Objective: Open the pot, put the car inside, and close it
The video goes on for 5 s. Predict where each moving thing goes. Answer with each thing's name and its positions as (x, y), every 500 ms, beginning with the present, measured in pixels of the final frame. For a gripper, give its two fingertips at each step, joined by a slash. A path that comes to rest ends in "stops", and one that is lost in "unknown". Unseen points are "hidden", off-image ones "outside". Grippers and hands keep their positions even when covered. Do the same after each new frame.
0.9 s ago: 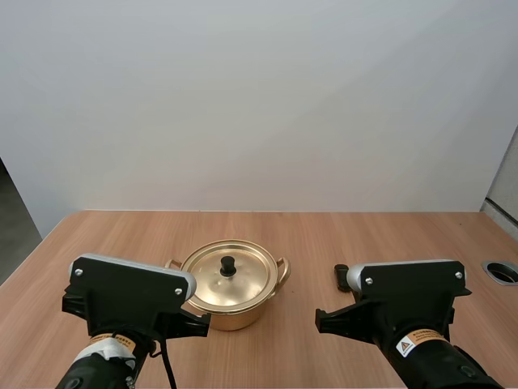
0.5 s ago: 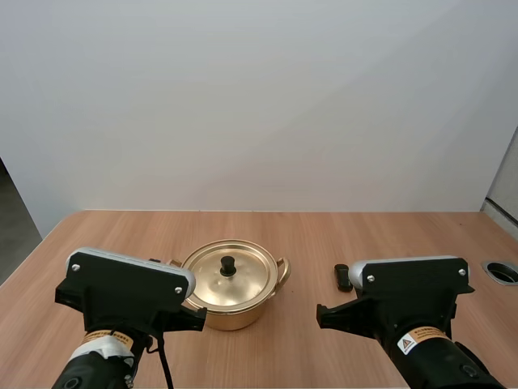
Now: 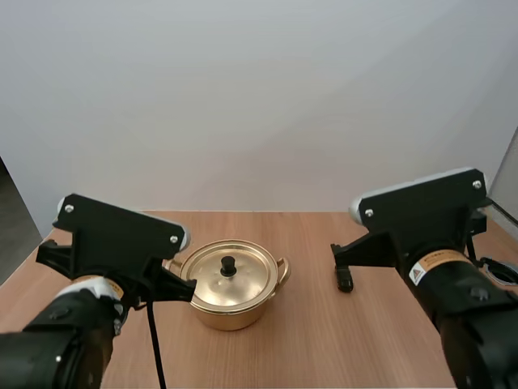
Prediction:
gold pot lid with black knob: (229, 276) (229, 276) (229, 276) (229, 276) (229, 272) (230, 242) (231, 183) (230, 153) (232, 125) (242, 53) (236, 49)
black toy car: (343, 278) (343, 278) (343, 278) (343, 278) (343, 278) (343, 278) (344, 277) (345, 271) (332, 243) (270, 213) (227, 270)
robot's left gripper: (141, 246)/(141, 246) (190, 231)/(194, 232) (217, 233)/(242, 245) (221, 249)/(244, 262) (223, 264)/(240, 273) (224, 228)/(236, 235) (222, 164)/(236, 171) (221, 147)/(236, 155) (220, 114)/(237, 121) (223, 45)/(243, 52) (215, 40)/(236, 47)
robot's right gripper: (381, 207)/(381, 207) (366, 237)/(379, 234) (338, 242)/(374, 231) (336, 247)/(371, 236) (336, 249)/(372, 238) (335, 261)/(369, 250) (336, 286)/(367, 277) (341, 283)/(358, 278) (343, 251)/(359, 244) (272, 228)/(288, 218) (230, 284)/(243, 270)

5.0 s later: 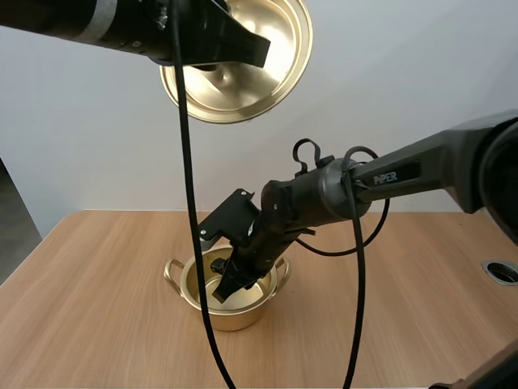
gold pot lid with black knob: (236, 49) (232, 56) (230, 141) (228, 225) (227, 251) (227, 263) (227, 271) stops
black toy car: (227, 270) (240, 289) (241, 289) (243, 289) hidden hidden hidden hidden hidden hidden hidden
robot's left gripper: (215, 40)/(236, 47) (212, 46)/(233, 52) (215, 133)/(231, 139) (219, 225)/(232, 231) (221, 249)/(233, 254) (216, 246)/(236, 253) (213, 199)/(214, 199) (186, 160)/(186, 160) (170, 204)/(170, 204) (169, 257)/(169, 257) (166, 263)/(166, 263)
robot's right gripper: (230, 284)/(243, 270) (268, 246)/(275, 242) (354, 204)/(354, 204) (358, 202)/(358, 202) (358, 202)/(358, 202) (357, 202)/(357, 202) (350, 187)/(350, 187) (349, 173)/(349, 173) (359, 208)/(359, 208) (382, 215)/(382, 215) (373, 266)/(373, 266)

